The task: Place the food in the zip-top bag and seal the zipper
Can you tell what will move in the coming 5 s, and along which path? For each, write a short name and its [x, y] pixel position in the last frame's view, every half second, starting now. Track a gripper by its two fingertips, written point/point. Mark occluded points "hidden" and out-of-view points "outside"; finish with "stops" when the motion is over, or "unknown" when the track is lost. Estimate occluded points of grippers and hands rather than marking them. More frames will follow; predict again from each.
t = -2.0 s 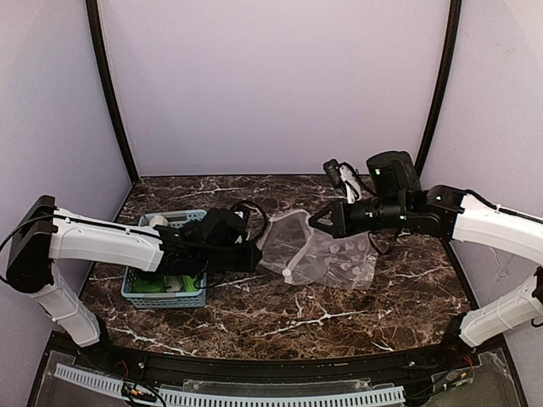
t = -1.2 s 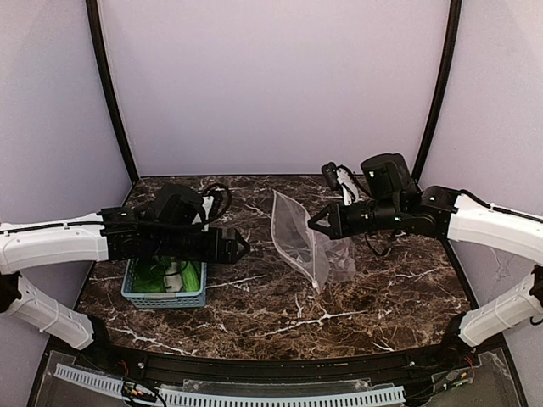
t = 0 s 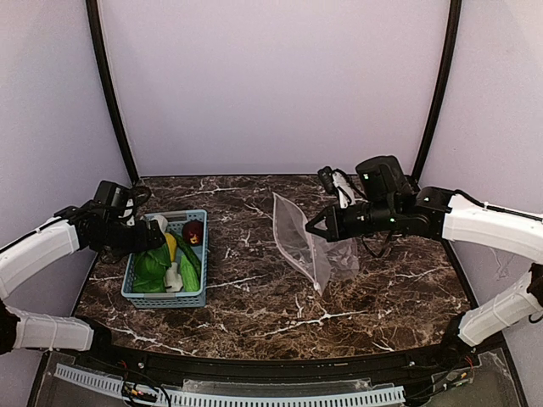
clear zip-top bag: [313, 245] [313, 245] [313, 245] [312, 245] [312, 245] [312, 247] [312, 247] [315, 256] [304, 257] [300, 260] [296, 264]
green and white bok choy: [154, 254] [154, 254] [155, 251] [156, 246] [167, 240] [198, 252] [228, 260] [246, 265] [256, 270] [267, 269] [266, 274]
left gripper: [165, 237]/[164, 243] [165, 245]/[163, 252] [160, 247]/[159, 252] [155, 244]/[154, 249] [163, 238]/[164, 241] [192, 248]/[193, 253] [222, 257]/[223, 262] [238, 263]/[240, 268] [248, 266]/[250, 271] [259, 262]/[260, 267] [259, 257]/[260, 262]
right gripper: [305, 226]/[305, 228] [304, 226]/[304, 229] [304, 227]/[304, 229] [303, 227]/[303, 230] [302, 227]/[302, 230] [300, 228]/[300, 231] [299, 229]/[299, 232] [292, 231]/[292, 234] [281, 244]/[281, 247] [268, 255]/[268, 258] [267, 259]/[267, 261]

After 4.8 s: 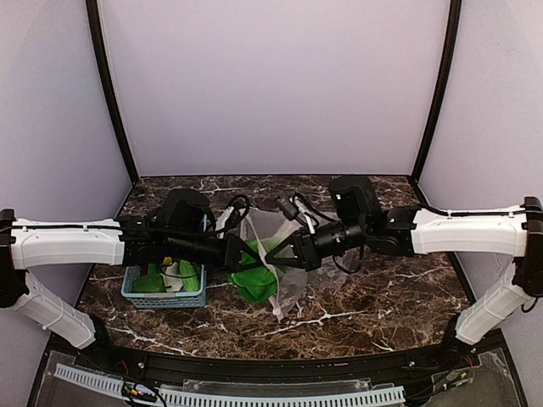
clear zip-top bag: [294, 260] [299, 271] [309, 278] [321, 280] [321, 284] [320, 284] [321, 282] [321, 282] [321, 282] [323, 285] [318, 280]
green and white bok choy: [267, 267] [263, 289] [267, 284] [271, 280] [268, 279] [269, 279] [271, 279] [271, 278] [273, 279] [276, 280] [285, 270]
left gripper: [262, 259]/[263, 265] [254, 253]/[254, 258] [248, 290]/[247, 296] [248, 290]/[247, 296] [243, 279]/[242, 285] [244, 277]/[243, 283] [247, 277]/[246, 283] [249, 277]/[248, 283] [251, 280]/[251, 285] [251, 279]/[251, 283] [264, 266]/[264, 271]
right gripper: [266, 258]/[266, 260] [269, 261]/[269, 264] [268, 261]/[268, 264] [272, 247]/[272, 250] [274, 245]/[274, 248] [275, 246]/[275, 248] [276, 246]/[276, 248] [275, 246]/[275, 248] [274, 247]/[274, 250] [272, 251]/[272, 253] [268, 249]/[268, 252]

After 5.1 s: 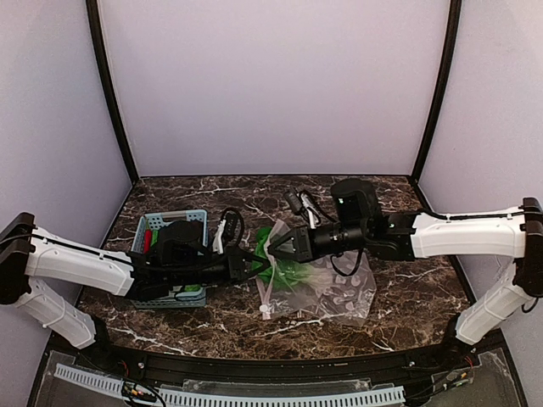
clear zip-top bag: [316, 278] [319, 269] [323, 266] [315, 278] [317, 280] [319, 280] [322, 279] [322, 279] [323, 279] [319, 274] [294, 255]
green and white bok choy: [288, 265] [300, 264] [315, 265] [295, 270] [294, 272] [296, 276] [298, 276] [299, 276] [301, 275] [299, 271] [284, 256]
left gripper: [270, 262]/[270, 266] [270, 257]/[270, 262] [273, 254]/[273, 259] [267, 257]/[267, 261] [263, 272]/[263, 276] [269, 281]/[269, 284] [273, 284]/[273, 287] [275, 283]/[275, 287] [277, 284]/[277, 288] [273, 279]/[273, 282] [261, 255]/[261, 259]
right gripper: [267, 248]/[267, 251] [269, 227]/[269, 230] [267, 226]/[267, 229] [276, 236]/[276, 238] [278, 236]/[278, 238] [279, 236]/[279, 238] [281, 236]/[281, 238] [281, 236]/[281, 238] [282, 236]/[282, 239] [284, 232]/[284, 235] [291, 216]/[291, 219]

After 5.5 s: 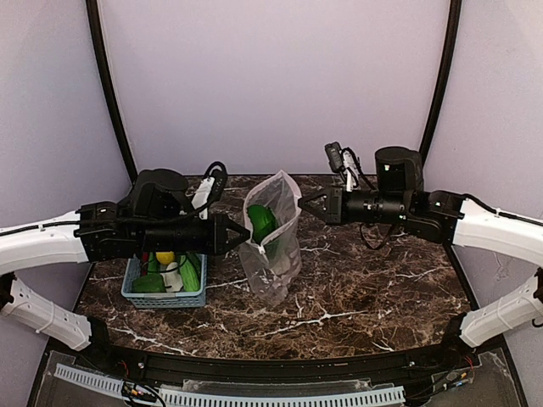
green bell pepper: [148, 284] [148, 284] [148, 284] [148, 284] [148, 284] [148, 284] [148, 284] [153, 278] [158, 270] [184, 230] [236, 200]
left gripper: [249, 233]/[249, 237] [241, 230]/[241, 234] [222, 235]/[222, 241] [192, 257]/[189, 267] [173, 269]/[169, 281] [168, 273]/[163, 285] [169, 276]/[164, 288] [171, 270]/[166, 281] [172, 261]/[168, 270] [188, 218]/[190, 224] [237, 185]/[241, 190]
right gripper: [298, 201]/[298, 203] [296, 205]/[296, 207] [294, 207]/[294, 209] [292, 209]/[292, 212] [292, 210]/[292, 213] [291, 210]/[291, 212] [291, 209]/[291, 211] [291, 209]/[291, 211] [290, 209]/[290, 211] [288, 212]/[288, 215] [285, 209]/[285, 212]

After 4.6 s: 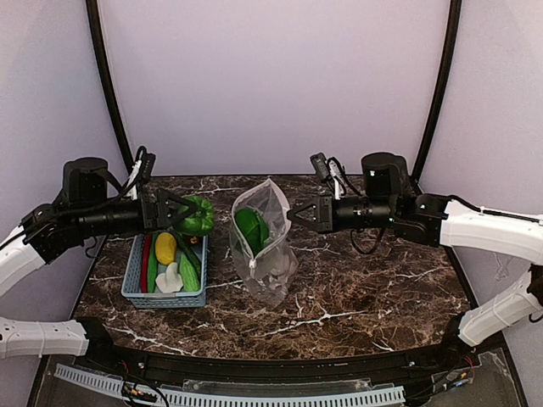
clear zip-top bag: [264, 242] [266, 242] [266, 242] [267, 242] [268, 242] [267, 242] [268, 242] [267, 237] [265, 232] [269, 231] [278, 236]
green and white bok choy: [262, 244] [265, 247] [265, 248] [265, 251] [266, 252] [266, 252] [267, 252] [263, 250] [259, 248] [263, 249] [277, 252]
green bell pepper: [193, 216] [252, 194] [262, 210] [259, 221] [261, 225] [260, 228] [260, 230] [265, 226] [270, 222] [280, 227] [295, 241]
left gripper: [194, 203]/[198, 209] [253, 178]/[257, 183] [270, 196]/[271, 202] [272, 204]/[270, 212] [273, 202]/[272, 210] [259, 195]/[261, 202] [235, 218]/[236, 223] [240, 209]/[241, 213] [247, 198]/[247, 202] [251, 189]/[251, 193] [252, 183]/[253, 187]
right gripper: [287, 214]/[287, 216] [284, 208]/[284, 210] [284, 208]/[284, 210] [283, 205]/[283, 208] [282, 205]/[282, 208] [282, 206]/[282, 208] [282, 205]/[282, 208] [286, 201]/[286, 203] [290, 196]/[290, 198] [294, 192]/[294, 195] [297, 189]/[297, 192]

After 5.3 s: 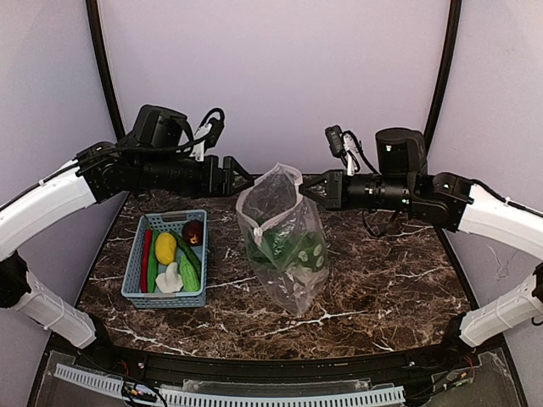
clear zip-top bag: [283, 239] [295, 236] [299, 235] [304, 235] [303, 237] [304, 239] [305, 241] [301, 244] [292, 248] [276, 256] [267, 265]
green and white bok choy: [284, 254] [296, 251] [300, 250] [304, 250] [304, 252] [304, 254] [305, 256] [301, 258] [294, 261] [284, 265] [280, 269]
green bell pepper: [304, 248] [318, 247] [322, 246] [322, 246] [320, 246] [319, 247] [319, 249] [314, 251] [305, 253] [293, 257] [288, 259]
left gripper: [253, 179]/[254, 184] [258, 220]/[259, 225] [262, 225]/[262, 228] [273, 211]/[273, 214] [274, 221]/[274, 224] [276, 227]/[275, 230] [277, 229]/[276, 233] [274, 230]/[275, 235] [268, 231]/[272, 237] [254, 224]/[256, 230] [244, 220]/[246, 225]
right gripper: [299, 187]/[299, 190] [299, 187]/[299, 190] [300, 189]/[300, 192] [311, 183]/[311, 186] [313, 179]/[313, 184] [301, 176]/[302, 181] [298, 175]/[299, 178] [303, 173]/[303, 176] [310, 171]/[311, 175] [320, 177]/[321, 181] [325, 187]/[326, 191]

